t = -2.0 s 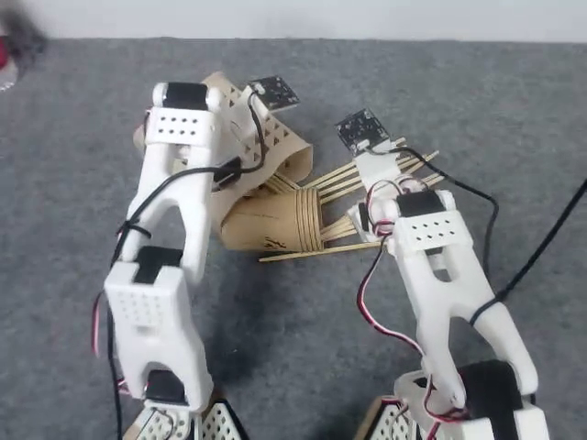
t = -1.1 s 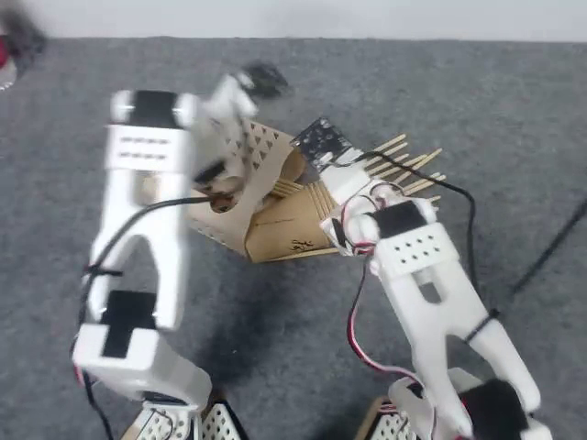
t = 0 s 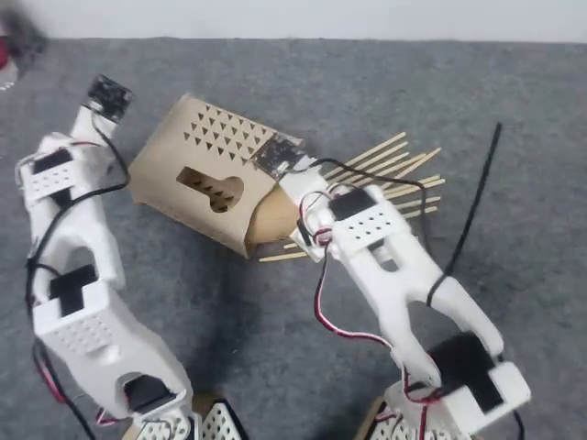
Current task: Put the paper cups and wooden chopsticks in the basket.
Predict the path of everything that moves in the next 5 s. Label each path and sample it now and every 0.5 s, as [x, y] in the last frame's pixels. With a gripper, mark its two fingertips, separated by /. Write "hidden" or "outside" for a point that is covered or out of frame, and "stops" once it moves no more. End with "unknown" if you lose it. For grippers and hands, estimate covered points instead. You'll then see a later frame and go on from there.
beige perforated basket: [215, 177] [210, 173] [205, 169] [214, 168] [222, 167] [226, 164] [218, 153] [201, 138] [185, 122] [182, 117] [181, 117]
stack of brown paper cups: [284, 214] [263, 209] [242, 205] [248, 200] [253, 194] [257, 186] [244, 170] [213, 150] [185, 134] [182, 126] [181, 126]
small bundle of wooden chopsticks: [241, 172] [242, 170] [243, 168] [245, 167] [247, 167] [248, 164] [243, 154] [225, 143] [204, 135] [197, 131] [196, 131]
left gripper: [112, 194]/[95, 187] [118, 190]/[102, 181] [124, 186]/[108, 176] [133, 181]/[118, 169] [141, 176]/[127, 162] [149, 171]/[135, 156] [149, 168]/[136, 152] [125, 174]/[112, 159] [70, 197]/[57, 183] [62, 211]/[50, 197] [62, 211]/[50, 197]
right gripper: [299, 235]/[323, 211] [280, 235]/[301, 210] [260, 235]/[279, 209] [263, 230]/[282, 205] [265, 226]/[284, 202] [266, 219]/[286, 195] [251, 202]/[271, 178] [215, 181]/[232, 157] [180, 163]/[193, 137] [174, 154]/[185, 130] [174, 156]/[185, 128]

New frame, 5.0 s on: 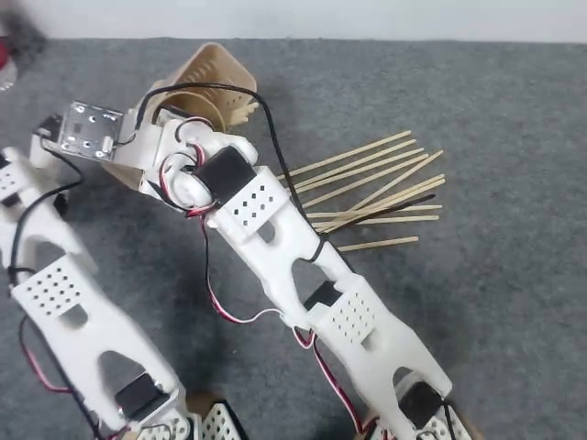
beige perforated basket: [181, 117] [164, 131] [160, 137] [163, 139] [166, 140] [168, 142] [184, 147] [231, 147] [273, 143] stops
stack of brown paper cups: [181, 126] [173, 155] [173, 169] [178, 171] [182, 174] [190, 177] [207, 180] [254, 181] [301, 182] stops
pile of wooden chopsticks: [365, 188] [365, 188] [365, 188] [365, 188] [365, 188] [365, 188] [366, 188] [369, 188] [378, 185] stops
small bundle of wooden chopsticks: [196, 131] [194, 138] [193, 142] [195, 143] [196, 145] [199, 148] [212, 153] [257, 156] [297, 157] stops
left gripper: [62, 211]/[50, 197] [62, 211]/[50, 197] [74, 198]/[61, 187] [94, 177]/[79, 171] [114, 156]/[97, 154] [122, 154]/[107, 144] [142, 154]/[128, 141] [188, 154]/[174, 140] [252, 154]/[238, 139] [147, 128]/[130, 119] [127, 147]/[110, 144]
right gripper: [174, 156]/[185, 128] [180, 194]/[187, 166] [187, 207]/[193, 180] [197, 203]/[203, 178] [206, 200]/[213, 176] [256, 170]/[267, 151] [356, 121]/[372, 105] [417, 105]/[433, 92] [417, 105]/[433, 92] [374, 124]/[393, 119] [342, 158]/[360, 153]

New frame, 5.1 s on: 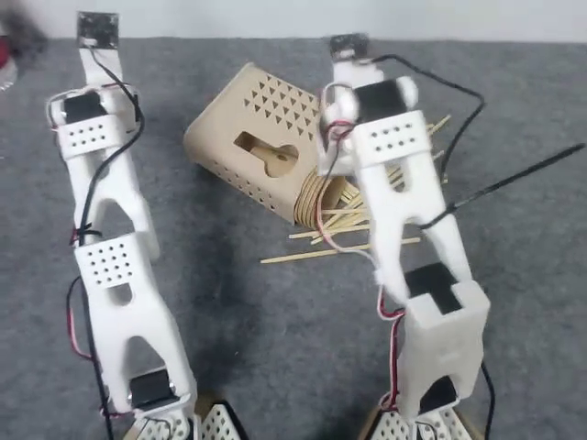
beige perforated basket: [271, 143] [270, 140] [266, 133] [263, 137] [272, 147] [272, 147] [271, 146] [261, 143] [254, 138] [261, 131] [271, 126]
stack of brown paper cups: [301, 182] [297, 178] [290, 165] [295, 163] [313, 169] [314, 169] [310, 168] [298, 165] [282, 158] [273, 151] [273, 129]
small bundle of wooden chopsticks: [297, 157] [296, 155] [292, 146] [290, 147] [297, 150] [297, 150] [296, 150] [289, 150] [283, 143] [283, 127] [284, 115]
left gripper: [123, 151]/[106, 149] [146, 159]/[129, 157] [171, 154]/[154, 149] [175, 153]/[161, 144] [193, 149]/[179, 138] [185, 139]/[170, 131] [193, 148]/[177, 141] [187, 152]/[172, 144] [184, 156]/[169, 146] [189, 160]/[175, 148] [215, 163]/[201, 151]
right gripper: [336, 165]/[354, 159] [295, 187]/[314, 179] [296, 181]/[315, 173] [302, 176]/[320, 168] [316, 169]/[334, 161] [372, 172]/[390, 166] [371, 178]/[390, 172] [350, 176]/[367, 169] [319, 168]/[335, 158] [286, 158]/[303, 145] [281, 136]/[297, 123]

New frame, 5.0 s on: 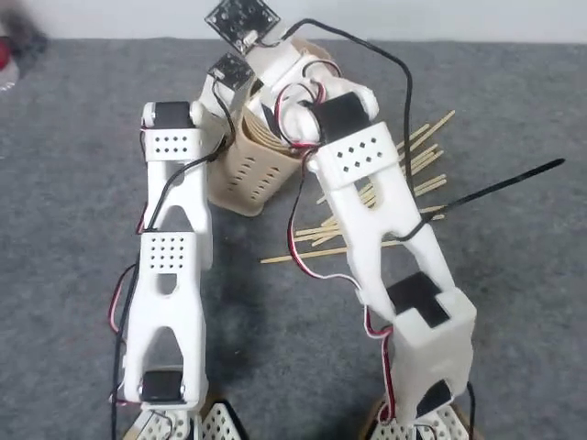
beige perforated basket: [271, 126] [274, 122] [341, 168] [349, 174] [349, 174] [350, 174] [349, 173] [339, 164] [336, 161] [335, 161] [331, 156]
stack of brown paper cups: [273, 129] [275, 125] [408, 205] [432, 229] [432, 230] [428, 227] [407, 211] [385, 195] [380, 192] [380, 192] [373, 186]
small bundle of wooden chopsticks: [284, 115] [287, 110] [381, 176] [411, 177] [411, 177] [409, 176] [396, 171] [377, 164] [374, 162] [374, 162] [371, 157]
left gripper: [215, 163]/[201, 151] [200, 158]/[185, 147] [136, 145]/[119, 140] [171, 135]/[155, 130] [232, 138]/[216, 131] [283, 153]/[268, 143] [280, 159]/[265, 149] [269, 156]/[254, 147] [278, 149]/[259, 143] [292, 149]/[263, 141] [297, 149]/[261, 140]
right gripper: [281, 136]/[297, 123] [277, 130]/[293, 117] [260, 156]/[277, 143] [401, 148]/[418, 143] [483, 185]/[497, 179] [474, 230]/[484, 215] [430, 222]/[442, 208] [412, 214]/[424, 201] [407, 211]/[420, 198] stops

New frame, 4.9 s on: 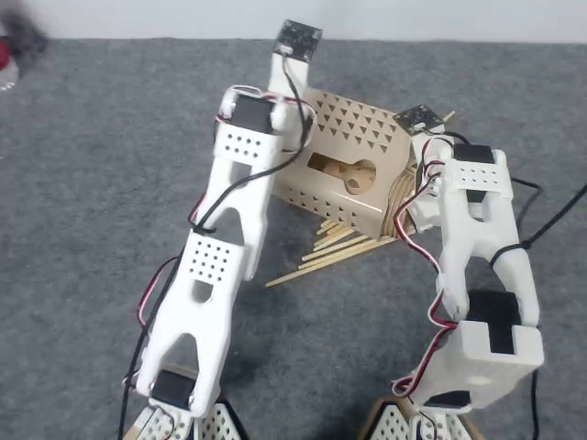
beige perforated basket: [335, 160] [317, 140] [300, 120] [284, 109] [268, 110] [265, 110] [265, 110] [265, 110] [269, 110] [266, 114] [262, 119]
stack of brown paper cups: [379, 192] [351, 161] [324, 130] [296, 107] [268, 96] [262, 93] [262, 93] [262, 93] [267, 93] [262, 104] [254, 117]
small bundle of wooden chopsticks: [374, 162] [359, 134] [344, 105] [317, 82] [273, 69] [264, 66] [264, 66] [264, 66] [269, 66] [266, 74] [261, 84]
left gripper: [303, 149]/[266, 140] [276, 148]/[241, 141] [249, 146]/[215, 142] [231, 148]/[198, 145] [225, 156]/[194, 153] [149, 138]/[119, 139] [136, 133]/[107, 139] [185, 126]/[157, 134] [218, 126]/[189, 133] [215, 125]/[185, 130] [204, 124]/[174, 126]
right gripper: [407, 211]/[420, 198] [408, 207]/[422, 194] [409, 204]/[424, 191] [409, 202]/[427, 189] [409, 203]/[430, 190] [375, 228]/[394, 208] [371, 212]/[388, 193] [365, 166]/[387, 153] [329, 145]/[355, 132] [312, 143]/[334, 125] [301, 145]/[319, 121]

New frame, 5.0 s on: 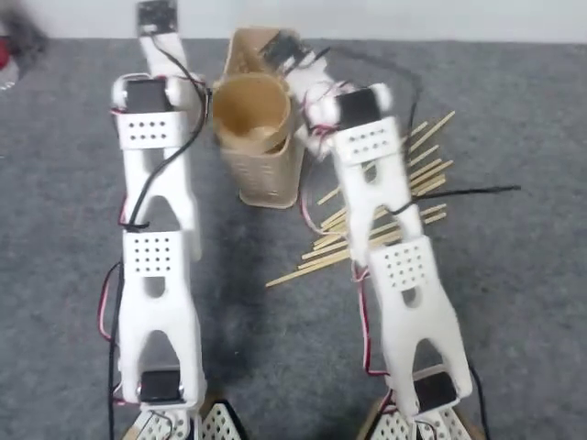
beige perforated basket: [262, 119] [266, 115] [269, 111] [269, 112] [269, 113] [293, 123] [349, 127] [429, 112] [514, 166] [544, 211] [542, 214]
stack of brown paper cups: [254, 117] [259, 106] [263, 95] [266, 98] [268, 101] [292, 113] [350, 119] [435, 108] [517, 154] [558, 205] [568, 217]
small bundle of wooden chopsticks: [261, 84] [265, 81] [269, 78] [268, 80] [267, 83] [284, 99] [334, 107] [418, 88] [505, 141] [546, 189] [552, 195]
left gripper: [204, 124]/[174, 126] [167, 146]/[141, 155] [130, 169]/[108, 183] [130, 169]/[108, 183] [130, 169]/[108, 183] [127, 170]/[108, 183] stops
right gripper: [301, 145]/[319, 121] [293, 131]/[320, 115] [286, 117]/[321, 108] [285, 119]/[314, 113] [283, 120]/[307, 117] [310, 124]/[330, 121] [372, 126]/[390, 124] [457, 124]/[475, 126] [536, 165]/[554, 169] [569, 209]/[584, 214] [569, 219]/[585, 227]

